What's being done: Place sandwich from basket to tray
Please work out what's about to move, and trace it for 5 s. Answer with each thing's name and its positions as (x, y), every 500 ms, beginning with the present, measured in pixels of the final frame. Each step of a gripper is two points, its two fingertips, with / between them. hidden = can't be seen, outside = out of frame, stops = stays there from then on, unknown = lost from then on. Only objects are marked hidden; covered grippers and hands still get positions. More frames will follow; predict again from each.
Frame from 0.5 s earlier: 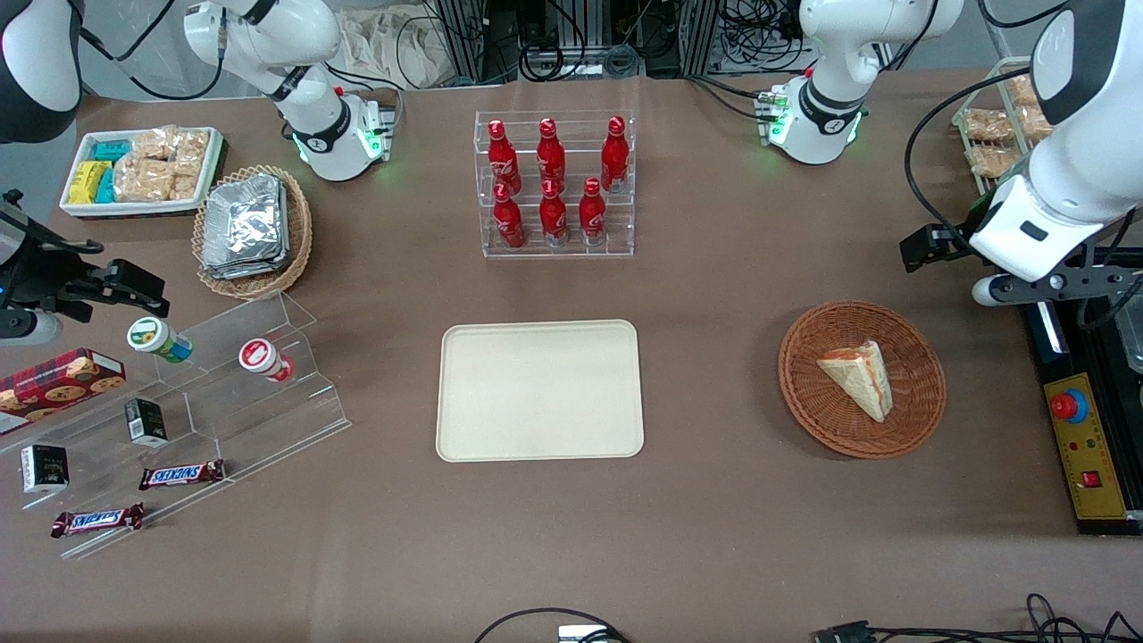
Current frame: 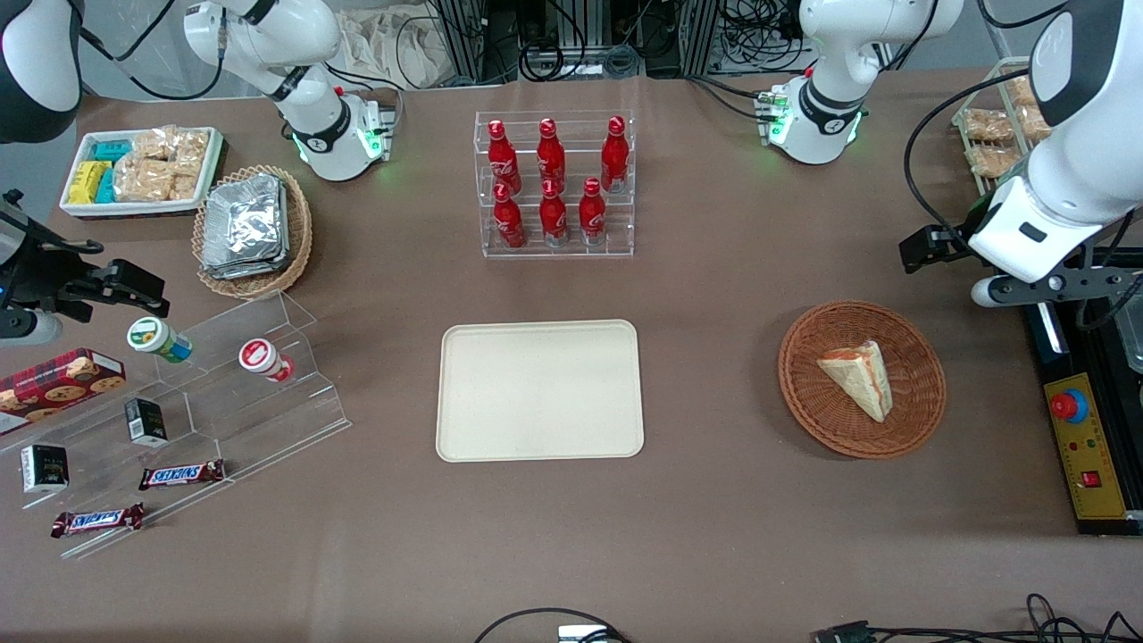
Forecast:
wrapped triangular sandwich: (861, 377) (861, 377) (861, 377) (861, 377) (861, 377) (861, 377) (859, 370) (825, 366) (736, 376) (695, 381) (653, 386)
gripper: (910, 267)/(980, 260) (917, 273)/(983, 258) (897, 314)/(949, 289) (875, 363)/(920, 338) (856, 384)/(896, 359) (841, 385)/(876, 361) (847, 374)/(863, 365) (818, 366)/(830, 367) (704, 371)/(716, 374) (636, 386)/(645, 388) (619, 385)/(628, 387)

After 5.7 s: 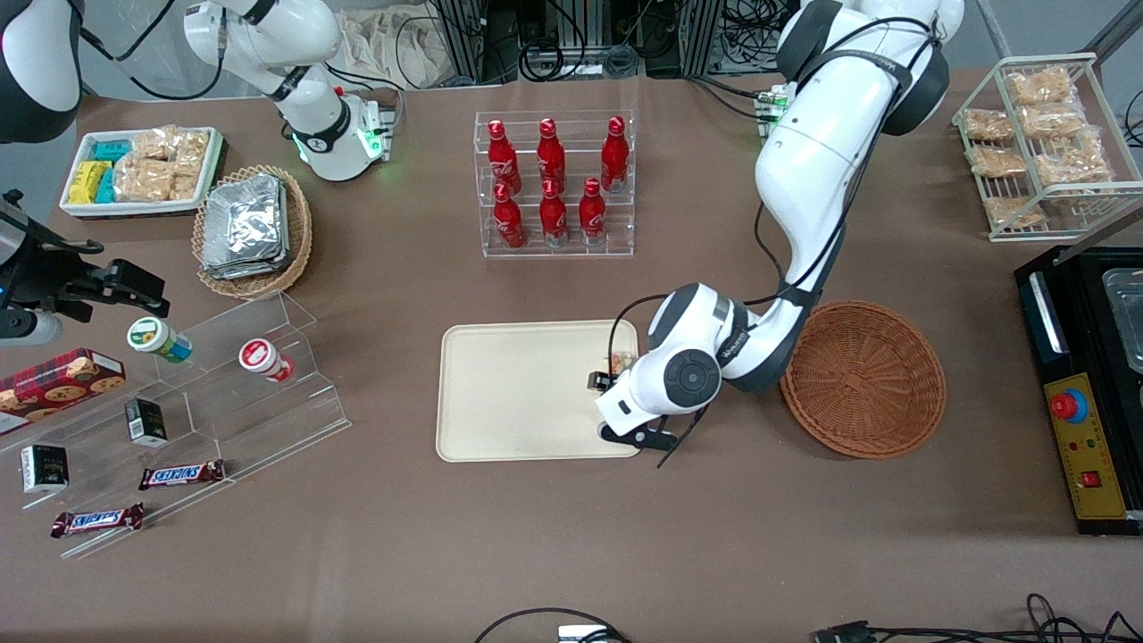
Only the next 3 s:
gripper: (600, 388)/(641, 395) (698, 395)/(753, 399) (902, 322)/(973, 326) (910, 275)/(983, 276) (908, 271)/(980, 271) (925, 271)/(998, 270) (923, 272)/(996, 270)

